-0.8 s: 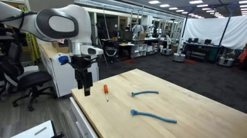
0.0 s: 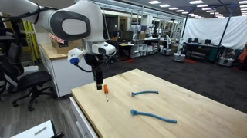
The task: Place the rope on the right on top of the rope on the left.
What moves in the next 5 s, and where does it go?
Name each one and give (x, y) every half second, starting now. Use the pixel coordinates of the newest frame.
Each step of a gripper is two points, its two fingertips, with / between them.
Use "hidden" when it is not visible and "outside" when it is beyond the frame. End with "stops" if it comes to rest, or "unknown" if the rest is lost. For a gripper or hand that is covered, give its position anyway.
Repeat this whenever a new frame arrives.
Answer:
gripper: (101, 88)/(97, 80) (112, 91)/(112, 82) (114, 91)/(113, 82) (114, 91)/(113, 82) (114, 91)/(114, 82) (129, 95)/(126, 86) (141, 102)/(137, 93) (147, 110)/(144, 100) (148, 115)/(146, 105) (149, 118)/(147, 108) (150, 117)/(149, 112)

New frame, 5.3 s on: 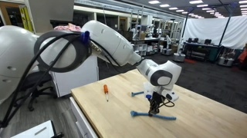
blue rope with frayed knot: (152, 115) (152, 111) (150, 101) (140, 91) (136, 88) (136, 87) (137, 87) (142, 90) (146, 92) (146, 93) (146, 94)
gripper: (150, 116)/(150, 114) (150, 112)/(150, 111) (150, 102)/(150, 101) (142, 90)/(141, 90) (137, 86)/(135, 86) (138, 86)/(136, 85) (138, 85)/(137, 85) (143, 87)/(142, 88) (146, 90)/(145, 90) (145, 90)/(144, 91) (148, 89)/(142, 90)

